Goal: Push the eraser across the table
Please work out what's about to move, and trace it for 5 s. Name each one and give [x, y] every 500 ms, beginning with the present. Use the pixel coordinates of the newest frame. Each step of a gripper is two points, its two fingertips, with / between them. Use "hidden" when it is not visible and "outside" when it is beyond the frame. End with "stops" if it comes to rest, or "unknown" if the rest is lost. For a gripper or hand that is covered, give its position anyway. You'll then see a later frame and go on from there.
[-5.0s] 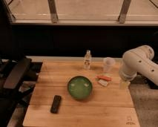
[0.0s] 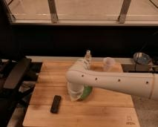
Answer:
black eraser: [56, 104] [56, 104] [56, 104] [56, 104] [56, 104] [56, 104] [55, 104] [54, 104] [52, 104] [50, 104] [47, 104]
robot's right gripper: [73, 103]/[71, 97] [70, 103]/[67, 97] [66, 103]/[63, 98] [64, 102]/[63, 100] [65, 105]/[65, 104] [68, 108]/[67, 106] [65, 107]/[64, 105] [62, 107]/[61, 105] [58, 106]/[57, 104] [56, 106]/[55, 104] [53, 105]/[52, 104]

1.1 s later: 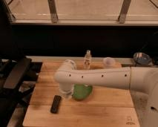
black eraser: [56, 104] [56, 104] [56, 104] [56, 104] [55, 104] [54, 104] [52, 104] [49, 104] [47, 104] [44, 104] [44, 104]
robot's right gripper: [66, 103]/[64, 98] [64, 102]/[64, 101] [65, 106]/[65, 105] [68, 108]/[67, 106] [64, 107]/[63, 106] [61, 107]/[60, 105] [58, 106]/[57, 104] [56, 106]/[55, 104] [53, 105]/[52, 104] [49, 104]/[48, 103] [48, 102]/[47, 101]

